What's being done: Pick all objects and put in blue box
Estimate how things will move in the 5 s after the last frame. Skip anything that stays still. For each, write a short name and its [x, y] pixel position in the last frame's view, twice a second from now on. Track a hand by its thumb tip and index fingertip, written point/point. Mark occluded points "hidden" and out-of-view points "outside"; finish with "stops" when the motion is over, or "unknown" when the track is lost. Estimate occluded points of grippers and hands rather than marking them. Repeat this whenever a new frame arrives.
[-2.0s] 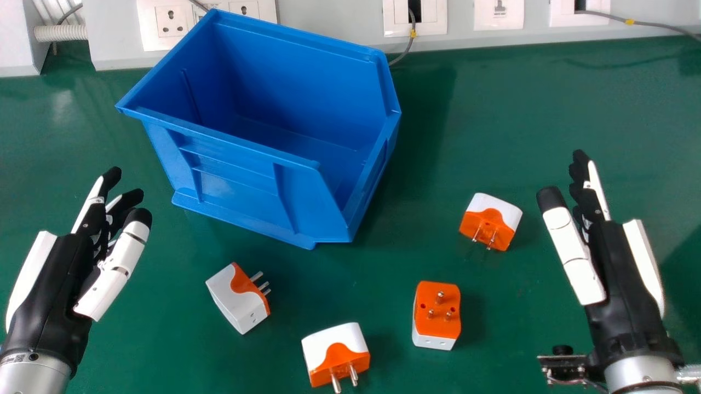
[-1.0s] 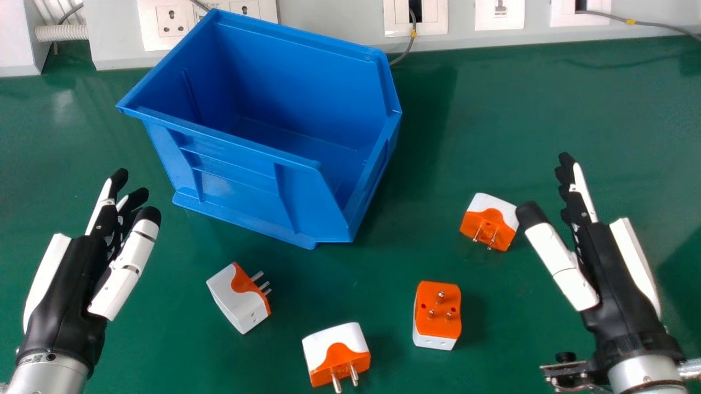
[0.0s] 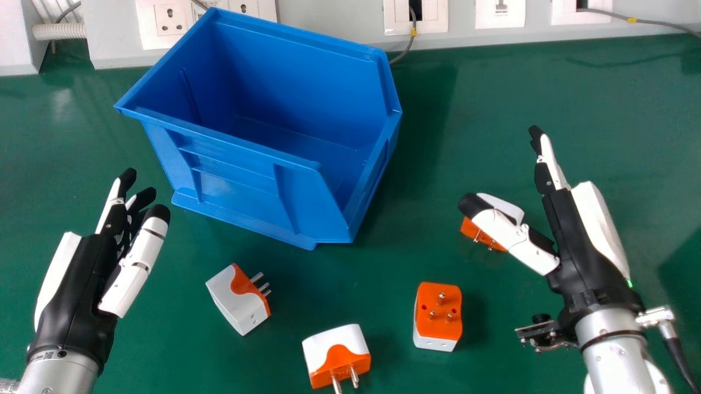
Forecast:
right robot hand: [467, 202]/[535, 130] [470, 220]/[531, 142] [474, 237]/[528, 154] [476, 251]/[524, 165] [475, 253]/[519, 172] [472, 248]/[513, 167] [467, 251]/[501, 169] [466, 260]/[489, 176] [474, 258]/[494, 174] [486, 259]/[506, 176] [486, 260]/[503, 175]

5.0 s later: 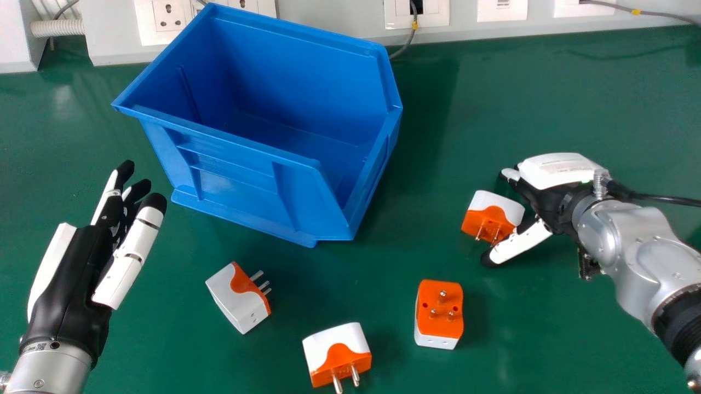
orange and white plug adapter: [492, 220] [492, 220] [492, 218] [492, 218] [492, 218] [492, 218] [498, 221] [498, 220] [508, 221] [520, 228] [530, 223]
right robot hand: [486, 260]/[503, 175] [482, 257]/[499, 174] [476, 255]/[493, 172] [466, 254]/[482, 171] [458, 253]/[474, 171] [457, 252]/[473, 172] [466, 257]/[458, 170] [468, 254]/[452, 170] [482, 248]/[472, 185] [496, 253]/[486, 193] [505, 246]/[498, 193]

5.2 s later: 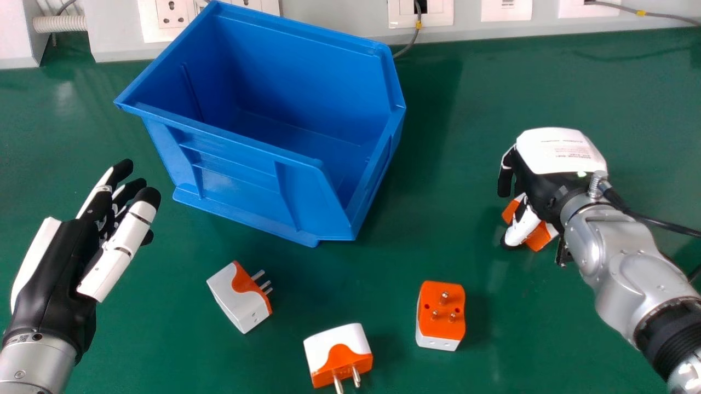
orange and white plug adapter: [533, 219] [533, 206] [532, 193] [503, 173] [473, 153] [444, 134] [390, 114] [352, 105] [325, 102] [322, 105] [316, 121]
left robot hand: [152, 193]/[127, 164] [152, 193]/[128, 164] [152, 194]/[128, 164] [153, 193]/[129, 164] [154, 193]/[130, 163] [154, 193]/[131, 163] [159, 196]/[135, 165] [163, 202]/[139, 170] [165, 211]/[142, 177] [172, 218]/[148, 182] [177, 218]/[152, 181]
right robot hand: [508, 242]/[503, 193] [503, 224]/[505, 176] [497, 207]/[508, 159] [467, 189]/[478, 135] [437, 171]/[447, 111] [407, 153]/[416, 86] [354, 135]/[359, 70] [319, 129]/[319, 67] [296, 130]/[289, 72] [295, 134]/[287, 78] [296, 134]/[287, 66]

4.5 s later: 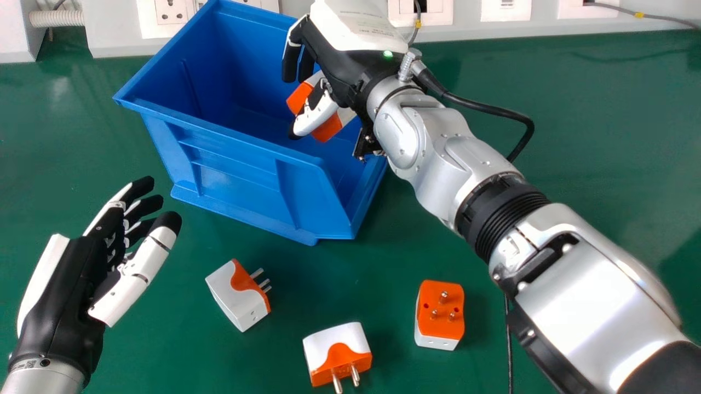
orange and white plug adapter: [322, 105] [316, 121] [310, 136] [305, 152] [291, 152] [278, 151] [269, 151] stops
left robot hand: [172, 218]/[148, 182] [177, 218]/[152, 181] [181, 219]/[157, 180] [186, 219]/[161, 180] [189, 214]/[163, 175] [191, 210]/[164, 170] [192, 205]/[164, 167] [189, 200]/[162, 166] [179, 210]/[150, 177] [163, 230]/[134, 196] [150, 244]/[123, 209]
right robot hand: [295, 134]/[287, 78] [296, 134]/[287, 66] [298, 134]/[287, 54] [299, 134]/[287, 42] [305, 125]/[297, 26] [310, 117]/[306, 10] [328, 103]/[334, 0] [365, 81]/[389, 0] [408, 145]/[449, 37] [444, 229]/[490, 100] [427, 276]/[485, 146]

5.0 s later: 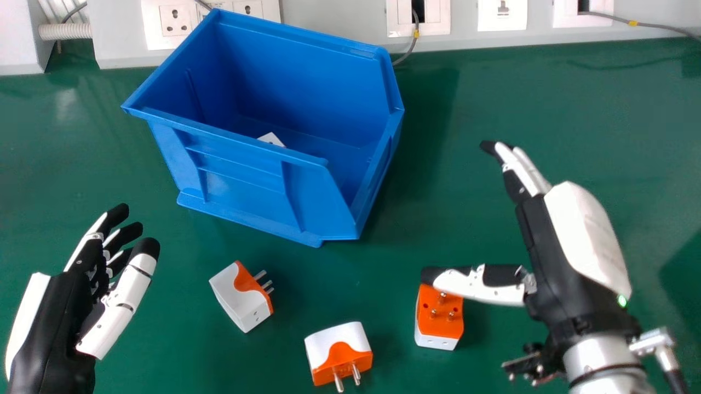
left robot hand: [150, 244]/[123, 209] [145, 245]/[117, 210] [139, 245]/[112, 210] [139, 242]/[111, 207] [139, 239]/[112, 204] [140, 235]/[113, 200] [142, 234]/[115, 198] [144, 231]/[117, 196] [146, 227]/[120, 192] [150, 223]/[124, 188] [155, 219]/[129, 184]
right robot hand: [427, 276]/[485, 146] [419, 310]/[466, 184] [411, 344]/[446, 223] [418, 355]/[441, 238] [429, 360]/[438, 248] [439, 366]/[436, 257] [441, 363]/[433, 257] [442, 361]/[430, 258] [442, 362]/[429, 259] [442, 362]/[423, 264] [441, 362]/[416, 270]

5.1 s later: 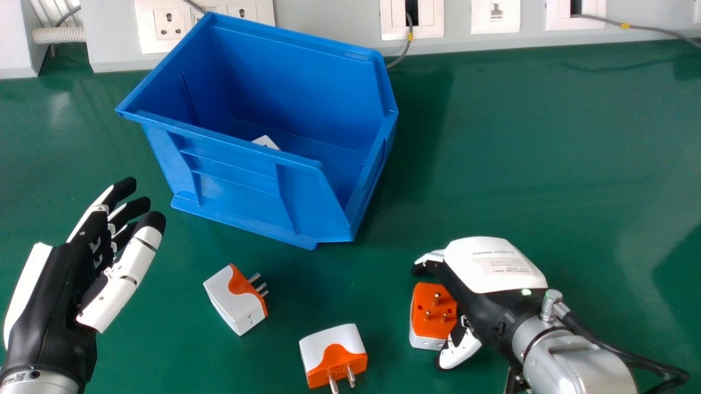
orange and white plug adapter: [434, 316] [430, 318] [425, 321] [429, 310] [443, 279] [458, 248] [481, 194] [480, 134] [414, 95] [343, 97] [306, 104]
right robot hand: [440, 362]/[415, 271] [436, 363]/[413, 277] [432, 364]/[412, 283] [433, 353]/[417, 275] [442, 325]/[434, 244] [450, 297]/[450, 213] [466, 243]/[479, 156] [463, 183]/[480, 96] [404, 142]/[412, 57] [344, 140]/[336, 60] [316, 145]/[295, 69]

